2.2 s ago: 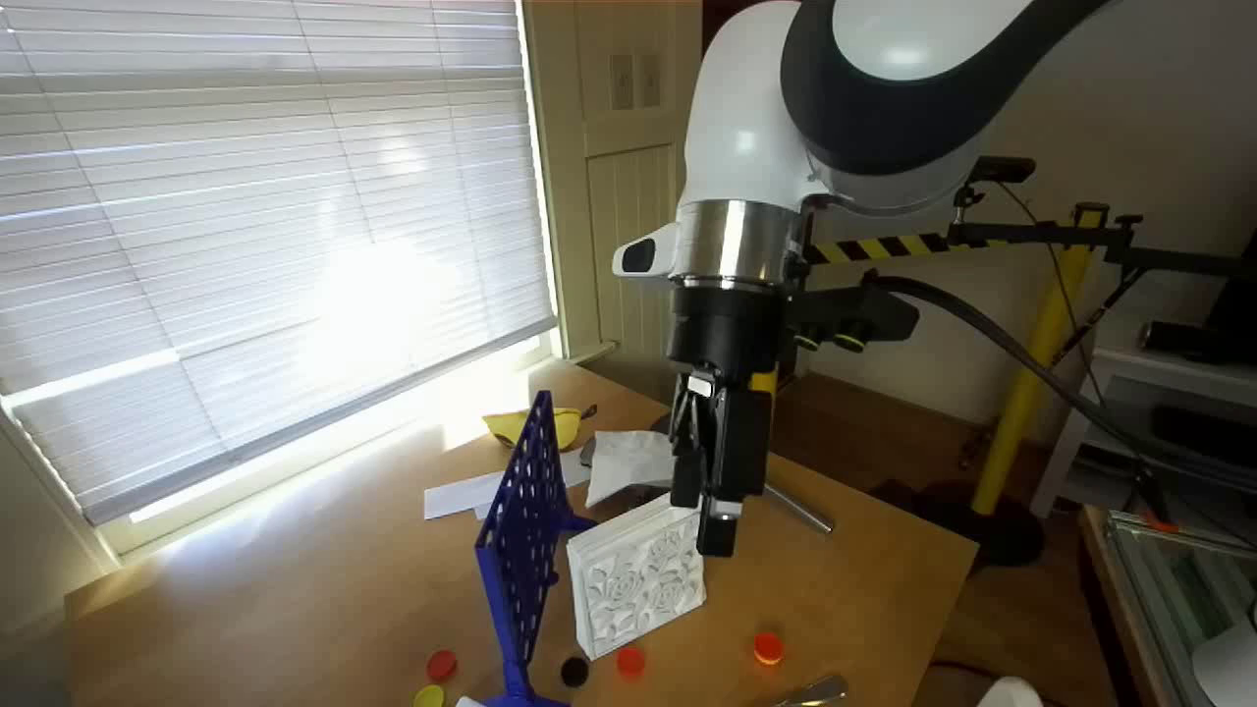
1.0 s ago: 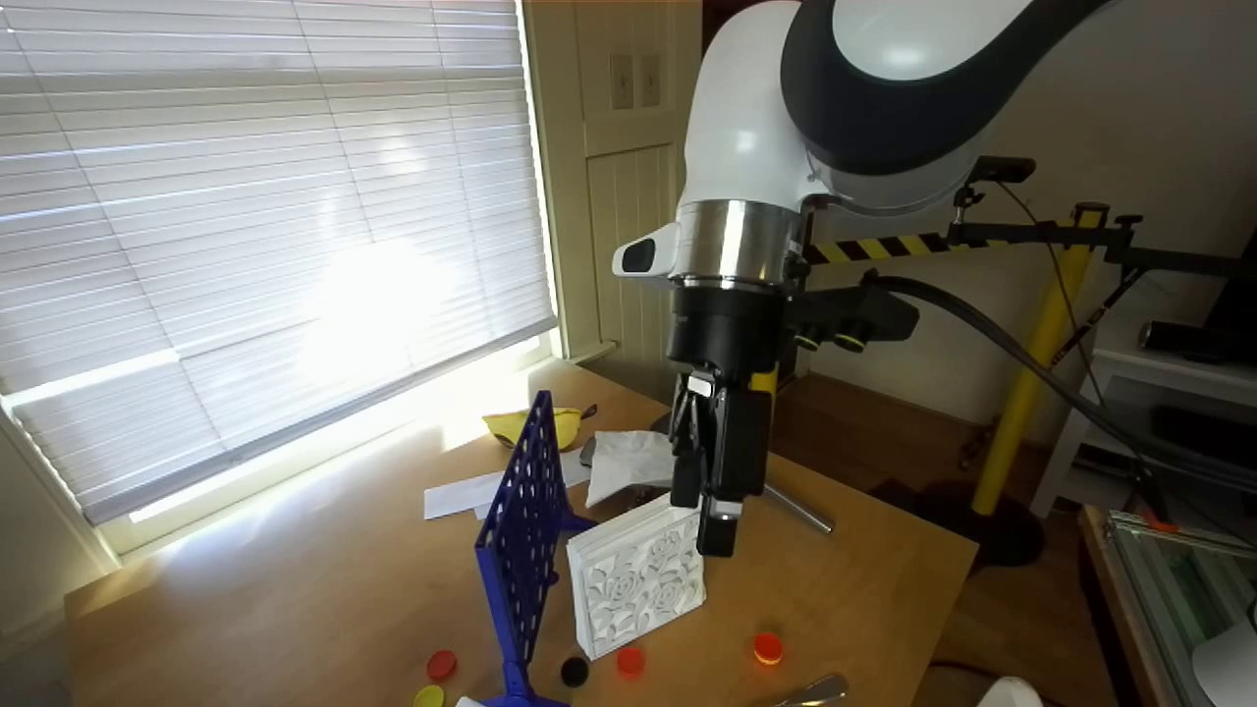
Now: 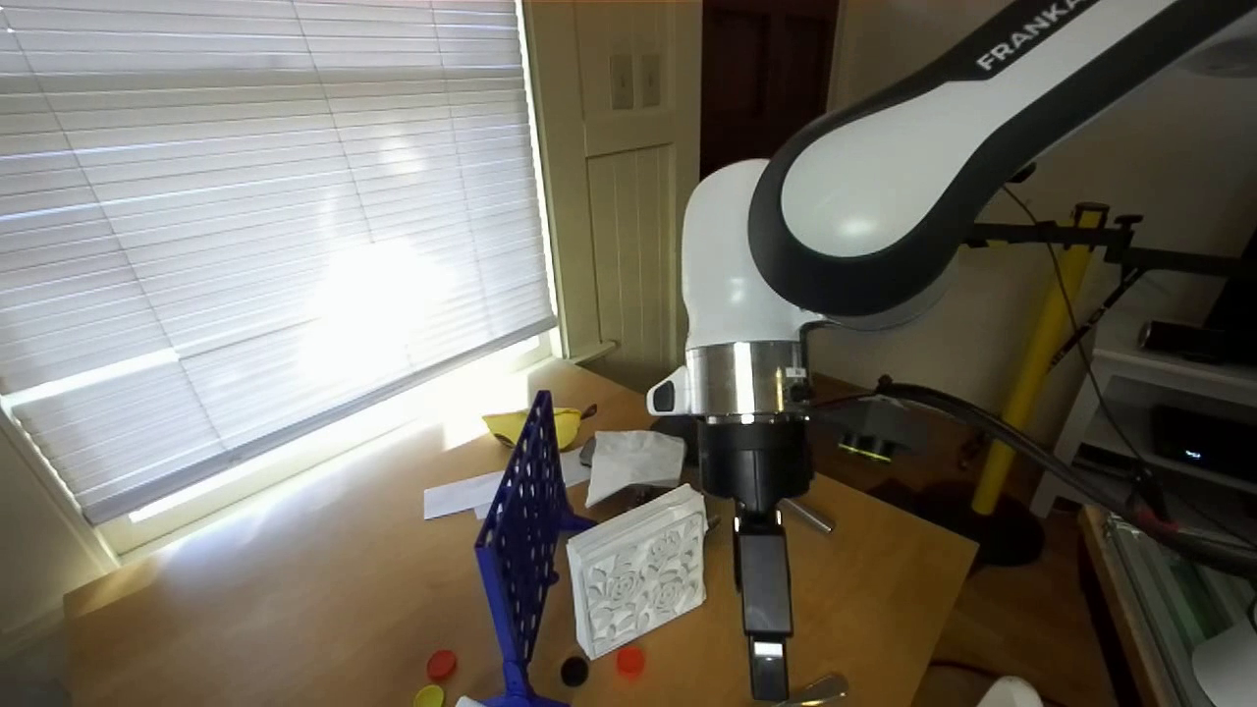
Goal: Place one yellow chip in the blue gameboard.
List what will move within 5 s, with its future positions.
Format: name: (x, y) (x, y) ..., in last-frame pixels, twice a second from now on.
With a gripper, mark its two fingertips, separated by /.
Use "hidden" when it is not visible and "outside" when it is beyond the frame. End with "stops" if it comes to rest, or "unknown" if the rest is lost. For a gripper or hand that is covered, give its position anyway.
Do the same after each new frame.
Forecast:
gripper: (759, 625)/(768, 682) (820, 675)/outside (837, 667)/outside (810, 654)/outside (813, 595)/(777, 663) (822, 598)/(774, 647) (819, 612)/(767, 647) (801, 580)/(752, 619) (802, 595)/(752, 635) (794, 600)/(744, 638) (792, 598)/(742, 636)

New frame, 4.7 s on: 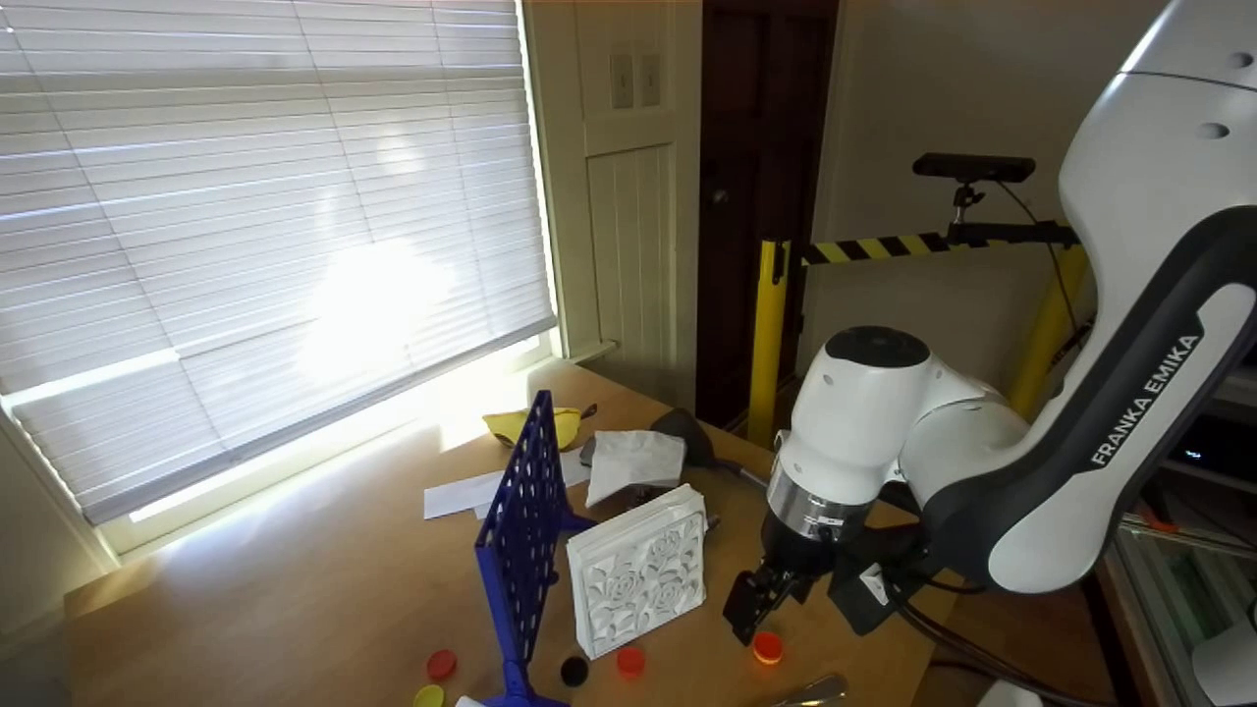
yellow chip: (768, 652) (768, 652) (768, 652) (768, 652) (768, 652) (768, 652) (768, 652) (768, 652) (771, 659) (780, 681) (780, 681)
red chip: (768, 646) (768, 646) (768, 646) (768, 646) (768, 646) (768, 646) (768, 646) (768, 646) (774, 655) (793, 685) hidden
gripper: (793, 599)/(742, 637) (792, 598)/(742, 636) (792, 597)/(742, 635) (799, 607)/(749, 645) (796, 619)/(746, 658) (789, 627)/(746, 663) (780, 628)/(739, 661) (776, 633)/(740, 662) (764, 632)/(737, 653) (753, 645)/(747, 650) (750, 632)/(749, 633)

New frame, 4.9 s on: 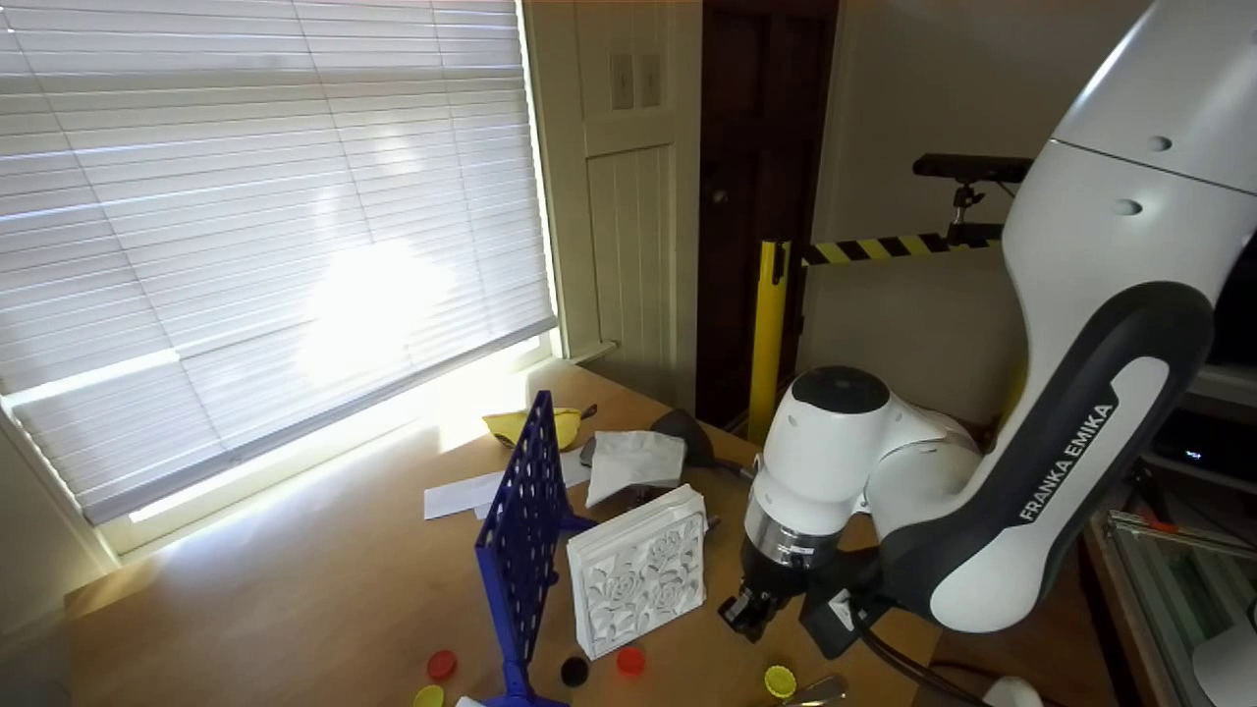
gripper: (750, 635)/(749, 635) (777, 633)/(754, 654) (809, 637)/(762, 688) (819, 638)/(766, 686) (822, 648)/(765, 689) (804, 647)/(745, 685) (796, 658)/(736, 695) (789, 666)/(739, 697) (780, 671)/(738, 697) (769, 678)/(745, 693) (773, 649)/(750, 665)

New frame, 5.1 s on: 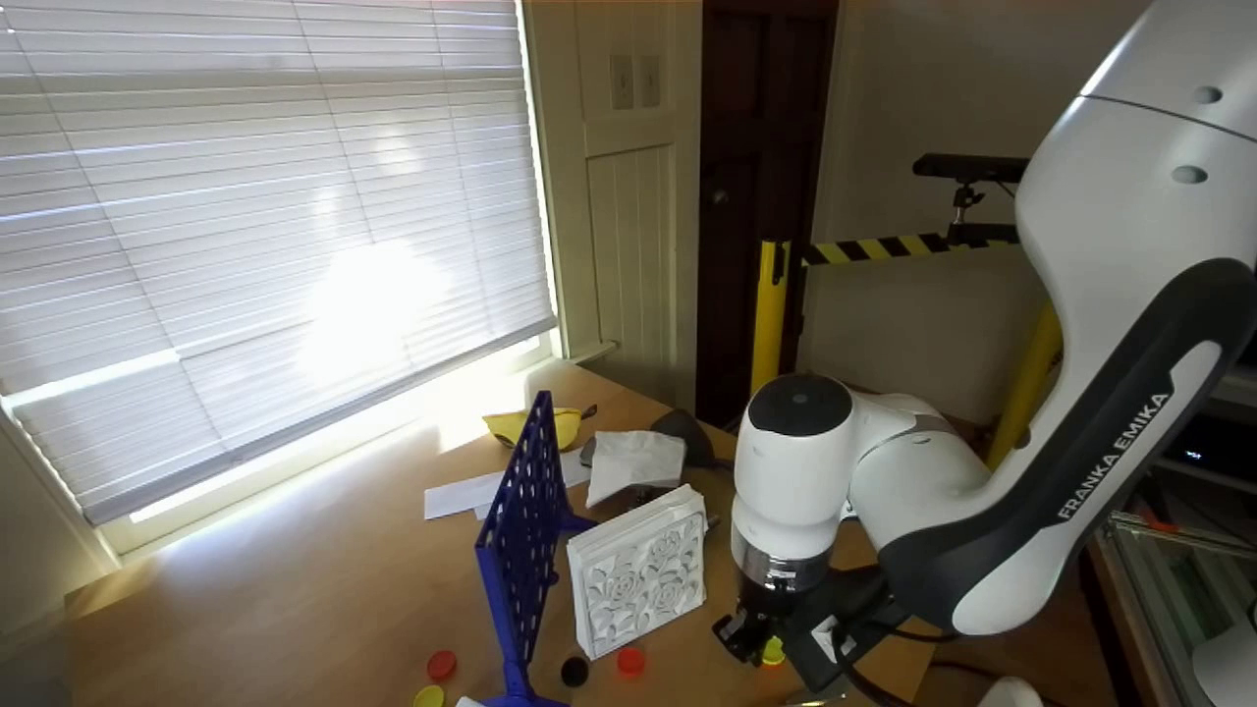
yellow chip: (770, 650) (777, 650) (776, 652) (774, 643) (769, 635) (768, 632) (768, 632) (768, 633) (752, 625) (714, 603) (668, 568)
gripper: (774, 640)/(752, 657) (779, 638)/(759, 656) (779, 641)/(760, 659) (778, 633)/(758, 651) (770, 620)/(749, 638) (769, 620)/(749, 638) (769, 621)/(749, 638) (768, 623)/(749, 641) (760, 616)/(740, 633) (694, 555)/(677, 570) (669, 572)/(651, 586)

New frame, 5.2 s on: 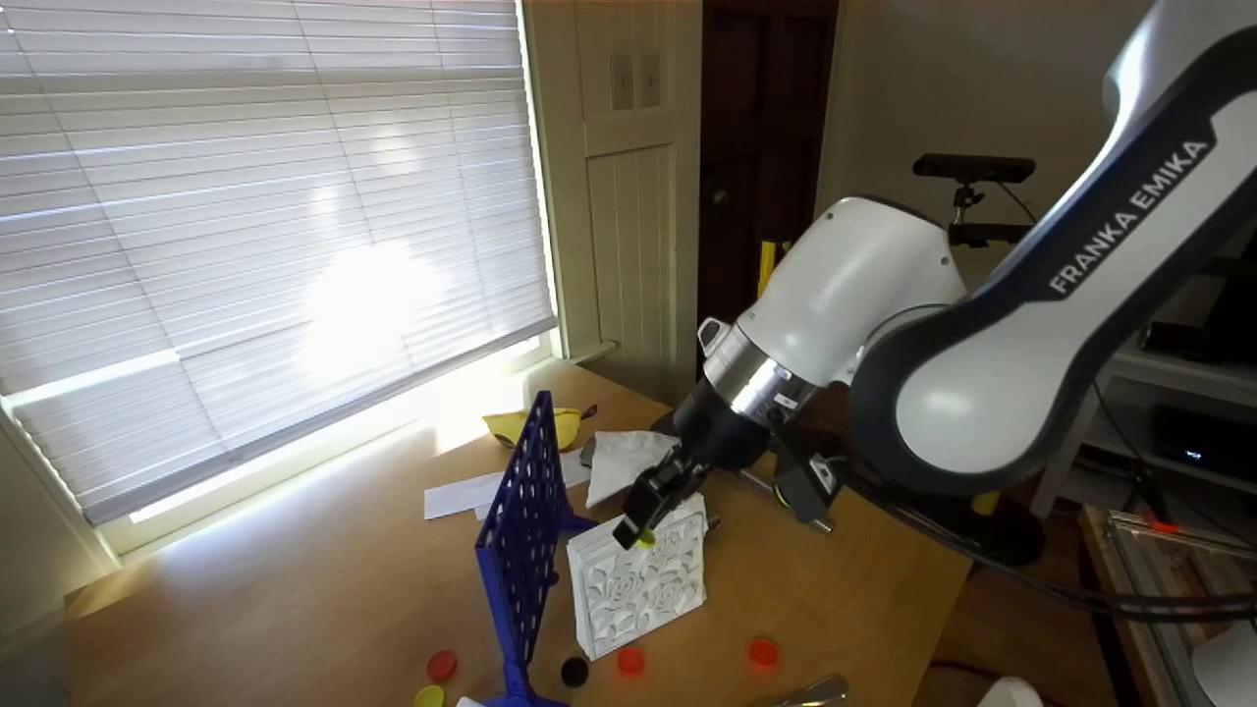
yellow chip: (642, 538) (610, 467) (597, 424) (590, 399) (587, 401) (575, 401) (551, 408) (524, 431) (509, 434) stops
gripper: (638, 527)/(621, 539) (587, 430)/(578, 441) (589, 420)/(580, 431) (592, 377)/(583, 389) (583, 384)/(575, 400) (581, 383)/(573, 399) (552, 388)/(545, 406) (521, 410)/(514, 430) (505, 421)/(497, 440) (502, 423)/(494, 442) (507, 413)/(498, 430)

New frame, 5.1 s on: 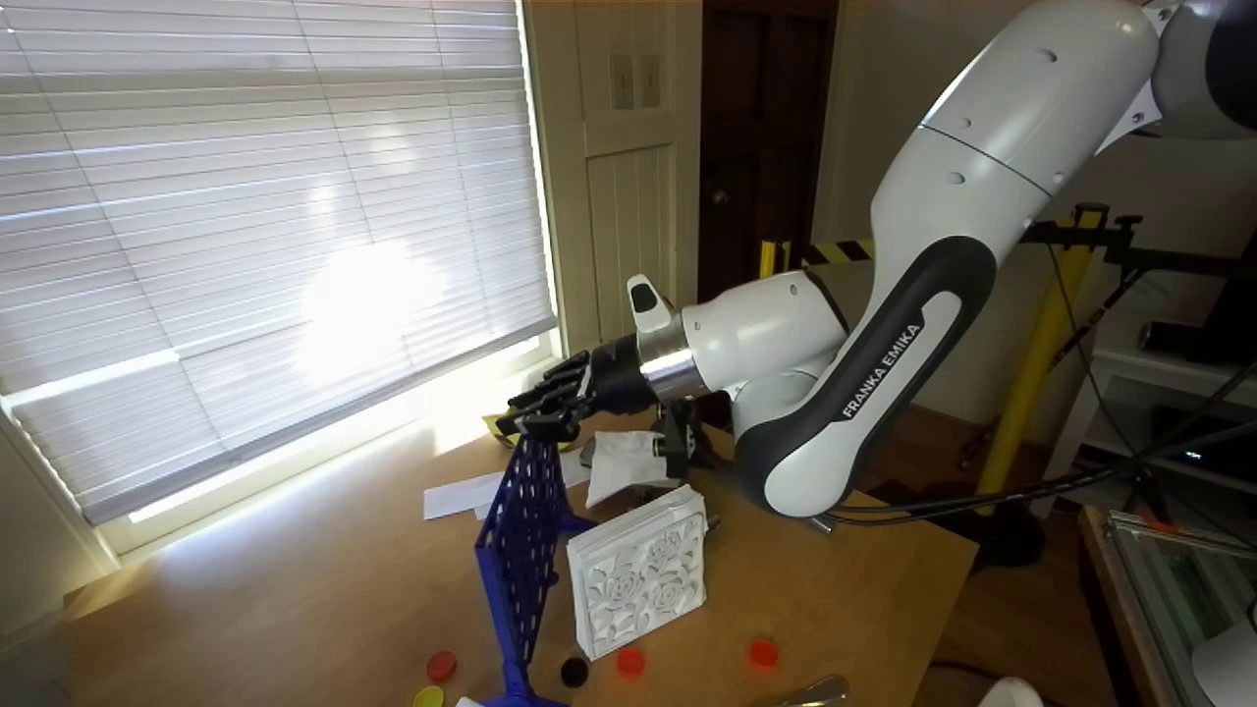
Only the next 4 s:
yellow chip: (509, 430) (511, 431) (513, 433) (515, 440) (517, 449) (538, 514) (556, 572) stops
gripper: (508, 412)/(500, 430) (514, 418)/(505, 435) (511, 415)/(503, 433) (515, 422)/(507, 440) (516, 421)/(508, 439) (531, 405)/(513, 447) (523, 389)/(504, 433) (547, 379)/(539, 429) (579, 383)/(582, 441)

